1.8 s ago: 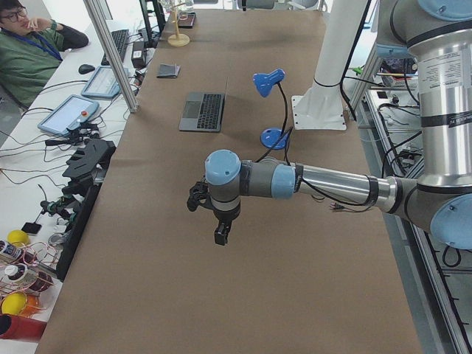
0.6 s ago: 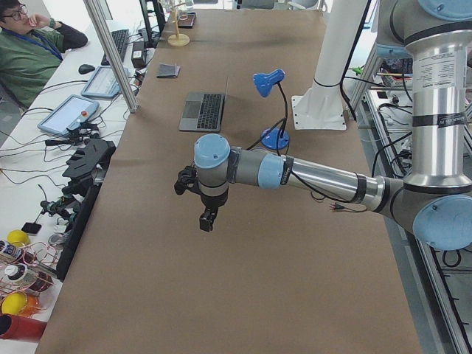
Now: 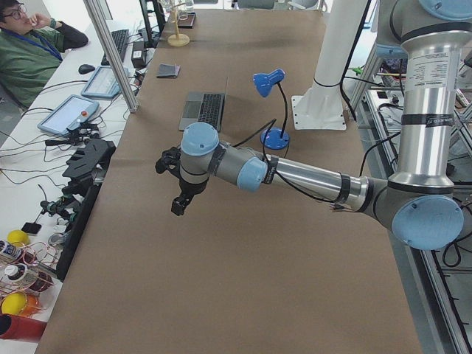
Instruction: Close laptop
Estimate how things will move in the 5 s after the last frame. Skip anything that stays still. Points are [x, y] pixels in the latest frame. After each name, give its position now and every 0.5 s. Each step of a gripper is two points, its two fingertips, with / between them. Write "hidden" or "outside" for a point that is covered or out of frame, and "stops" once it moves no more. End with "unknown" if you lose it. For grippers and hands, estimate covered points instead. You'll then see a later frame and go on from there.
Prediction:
robot's left gripper: [180, 212]/[197, 193] [173, 208]/[191, 190] [183, 188]/[199, 171] [206, 159]/[217, 141] [226, 137]/[232, 122] [239, 118]/[239, 118] [243, 109]/[243, 109] [242, 104]/[242, 104] [241, 103]/[241, 103] [238, 102]/[238, 102] [230, 100]/[230, 100]
robot's right gripper: [234, 10]/[231, 3] [233, 12]/[230, 6] [235, 23]/[232, 20] [239, 33]/[237, 33] [245, 41]/[244, 42] [248, 50]/[248, 50] [247, 61]/[247, 61] [243, 66]/[243, 66] [238, 68]/[238, 68] [235, 69]/[235, 69] [231, 70]/[231, 70]

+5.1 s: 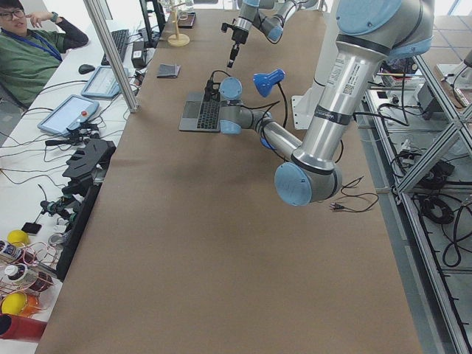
robot's left gripper: [228, 101]/[228, 101] [219, 101]/[219, 101] [210, 102]/[210, 102] [202, 104]/[202, 104] [194, 110]/[194, 110] [186, 121]/[186, 121] [185, 120]/[185, 120] [192, 109]/[192, 109] [194, 115]/[194, 112] [182, 146]/[188, 130] [178, 183]/[187, 164]
robot's right gripper: [230, 69]/[230, 69] [223, 68]/[223, 68] [217, 69]/[217, 69] [210, 72]/[210, 72] [202, 78]/[202, 78] [194, 84]/[194, 84] [192, 85]/[192, 85] [196, 77]/[196, 77] [200, 63]/[200, 63] [206, 48]/[207, 43] [221, 24]/[221, 18]

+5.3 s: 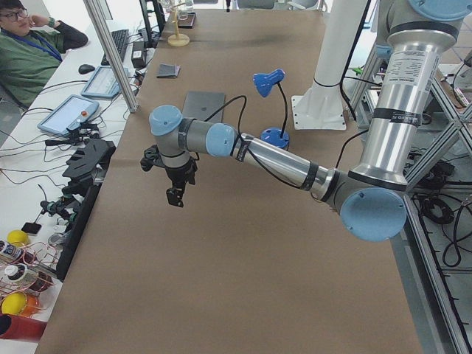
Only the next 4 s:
robot's left gripper: [181, 205]/[192, 184] [205, 247]/[216, 223] [212, 254]/[222, 228] stops
robot's right gripper: [230, 15]/[230, 9] [246, 6]/outside [250, 6]/outside stops

